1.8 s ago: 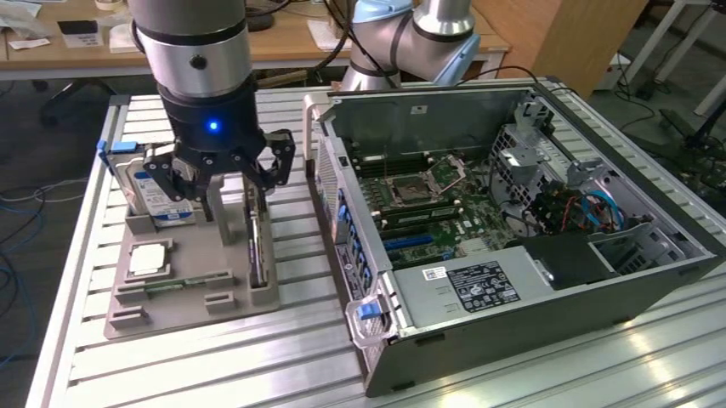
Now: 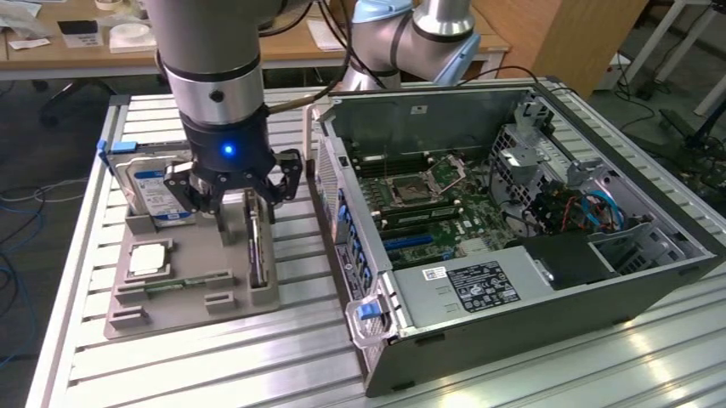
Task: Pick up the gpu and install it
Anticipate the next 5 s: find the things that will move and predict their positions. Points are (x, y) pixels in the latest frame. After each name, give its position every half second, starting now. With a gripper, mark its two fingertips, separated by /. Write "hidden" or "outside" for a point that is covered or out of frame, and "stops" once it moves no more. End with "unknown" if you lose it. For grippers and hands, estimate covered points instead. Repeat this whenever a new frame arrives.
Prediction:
gripper: (269, 221)/(224, 227) (270, 221)/(225, 228) (270, 224)/(227, 230) (271, 228)/(228, 233) (271, 232)/(229, 237) (272, 235)/(230, 240) (272, 238)/(231, 244) (273, 242)/(232, 247) stops

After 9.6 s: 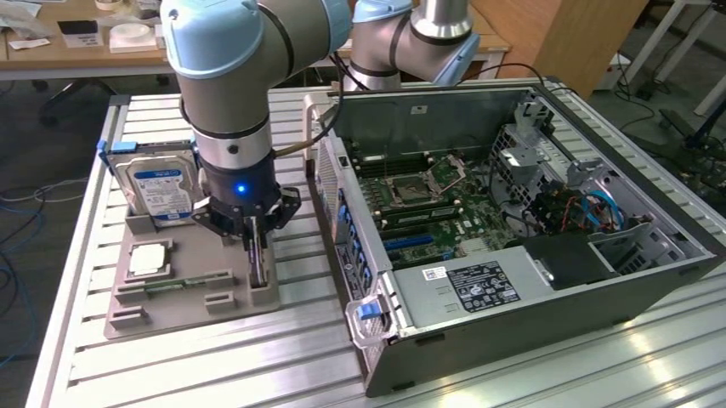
graphics card: (256, 244) (256, 244) (256, 244) (256, 243) (256, 241) (255, 238) (254, 236) (254, 233) (253, 229) (252, 224) (251, 219)
gripper: (262, 245)/(249, 247) (262, 245)/(249, 247) (262, 245)/(249, 247) (262, 245)/(249, 246) (262, 242)/(248, 244) (261, 239)/(248, 241) (261, 236)/(247, 238) (260, 233)/(247, 235) (260, 229)/(246, 231) (259, 225)/(245, 227) (259, 219)/(244, 221)

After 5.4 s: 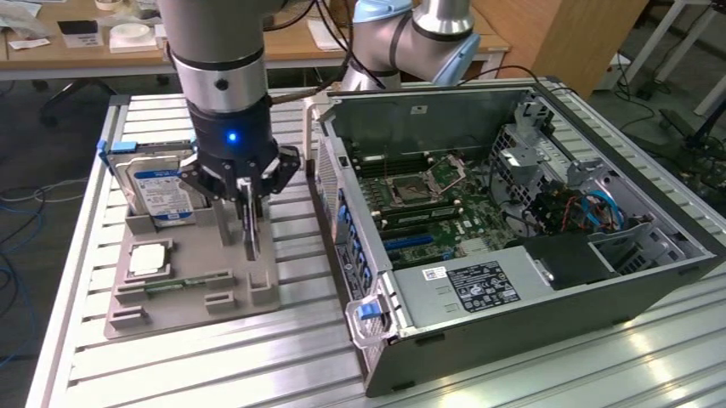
graphics card: (250, 215) (249, 209) (248, 201) (246, 193) (245, 184) (243, 176) (242, 165) (240, 153) (238, 142) (236, 132) (235, 125)
gripper: (258, 215)/(243, 217) (257, 209)/(242, 211) (256, 202)/(241, 204) (255, 194)/(240, 195) (254, 186)/(238, 187) (253, 178)/(237, 180) (251, 168)/(235, 169) (250, 157)/(233, 159) (248, 147)/(231, 148) (247, 137)/(229, 138) (246, 128)/(228, 129)

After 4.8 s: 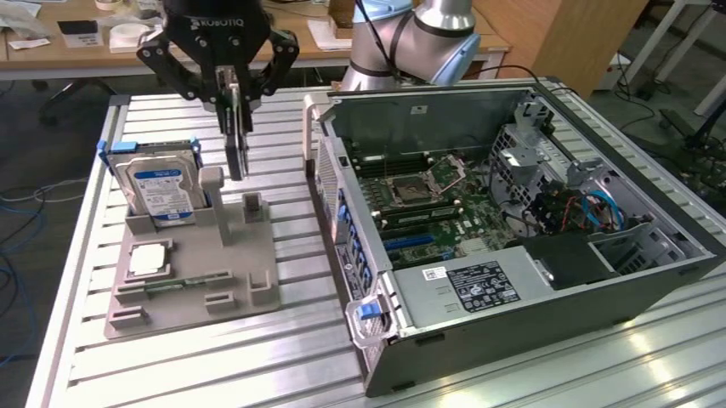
graphics card: (235, 126) (236, 124) (242, 122) (255, 120) (269, 119) (281, 118) (291, 117) (301, 116) (310, 115) (320, 115) (332, 115)
gripper: (246, 131)/(228, 132) (246, 127)/(228, 128) (250, 127)/(232, 128) (268, 125)/(250, 126) (277, 124)/(259, 126) (286, 124)/(269, 125) (294, 123)/(277, 124) (302, 123)/(285, 124) (310, 122)/(293, 123) (320, 121)/(304, 122) (334, 120)/(318, 121)

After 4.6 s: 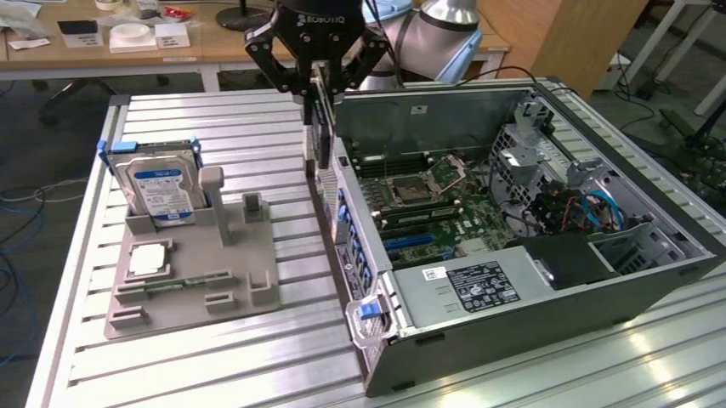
graphics card: (322, 114) (334, 115) (346, 116) (358, 116) (369, 117) (379, 117) (394, 116) (409, 114) (423, 114) (438, 113) (452, 112)
gripper: (323, 121)/(306, 122) (337, 120)/(321, 121) (350, 119)/(334, 120) (360, 118)/(345, 119) (368, 118)/(352, 119) (377, 117)/(362, 118) (390, 117)/(375, 117) (404, 116)/(389, 116) (418, 115)/(404, 116) (431, 114)/(417, 115) (444, 113)/(430, 114)

